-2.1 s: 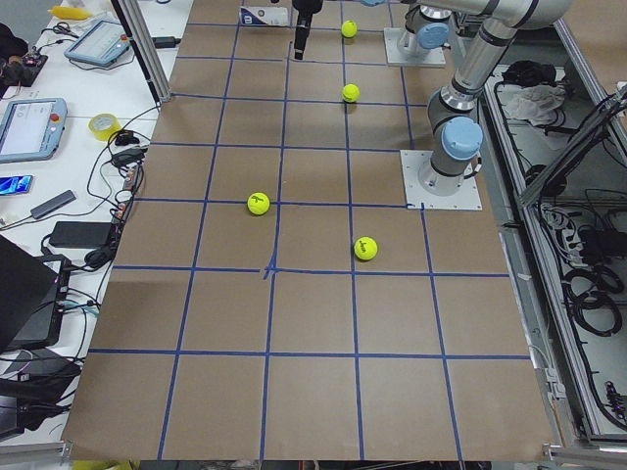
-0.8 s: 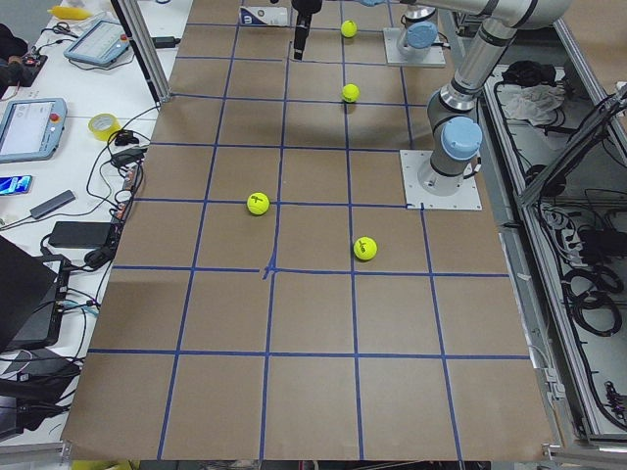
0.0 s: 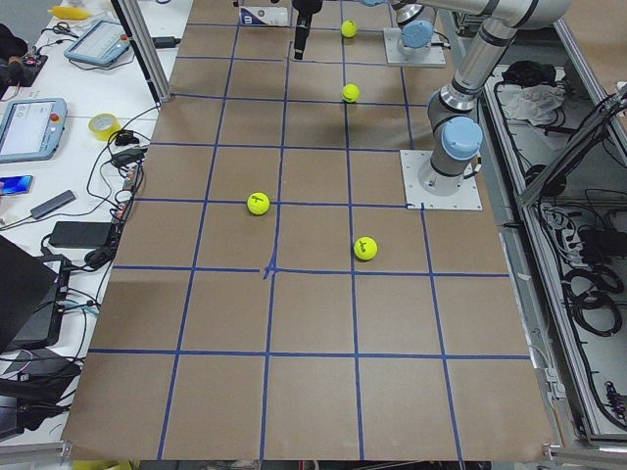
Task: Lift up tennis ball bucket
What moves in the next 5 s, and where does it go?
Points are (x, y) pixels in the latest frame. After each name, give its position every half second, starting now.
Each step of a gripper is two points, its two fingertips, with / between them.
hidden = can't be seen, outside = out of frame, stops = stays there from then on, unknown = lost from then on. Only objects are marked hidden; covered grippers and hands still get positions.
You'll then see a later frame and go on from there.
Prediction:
clear tennis ball can with white label: (265, 16) (265, 16) (265, 16) (263, 14) (262, 11) (258, 13) (249, 26) (240, 38) (245, 62) (255, 88) (261, 100)
robot's right gripper: (238, 8)/outside (241, 19)/(244, 7) (245, 25)/(248, 13) (244, 25)/(246, 13) (244, 25)/(245, 15) (236, 16)/(236, 6) (232, 29)/(226, 18) (237, 54)/(221, 45) (251, 82)/(232, 78) (262, 103)/(243, 101) (271, 113)/(251, 111)

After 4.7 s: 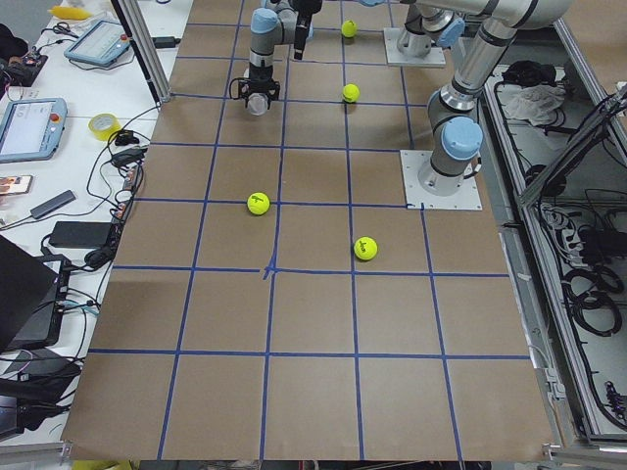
clear tennis ball can with white label: (259, 99) (263, 102) (268, 104) (272, 105) stops
robot's left gripper: (298, 61)/(302, 41) (298, 61)/(302, 41) (298, 61)/(302, 41) (298, 60)/(302, 41) (298, 60)/(302, 41) (298, 60)/(302, 41) (298, 61)/(302, 41) (298, 61)/(302, 42) (292, 68)/(296, 45) (279, 92)/(282, 66) (268, 110)/(268, 83)
robot's right gripper: (268, 110)/(249, 108) (271, 113)/(252, 111) (276, 115)/(256, 113) (284, 118)/(264, 117) (288, 119)/(265, 117) (281, 106)/(258, 103) (273, 61)/(252, 54) (288, 2)/outside outside outside outside

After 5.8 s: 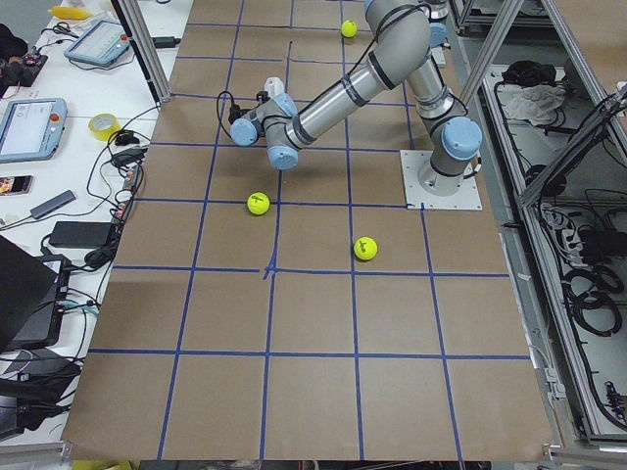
clear tennis ball can with white label: (275, 104) hidden hidden (252, 68) (248, 77) (243, 92) stops
robot's left gripper: (270, 122)/(268, 99) (272, 116)/(271, 104) (267, 100)/(266, 99) (254, 65)/(254, 63) (248, 68)/(249, 67) (247, 78)/(247, 77) (250, 77)/(251, 76) (252, 80)/(253, 79) (245, 78)/(258, 69) (251, 47)/(267, 36) (285, 42)/(294, 28)

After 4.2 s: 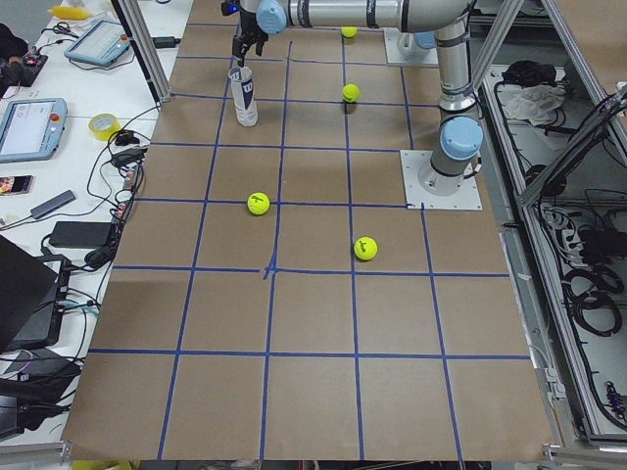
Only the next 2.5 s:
robot's left gripper: (242, 68)/(258, 58) (262, 42)/(277, 31) (291, 45)/(298, 29) (294, 52)/(294, 32) stops

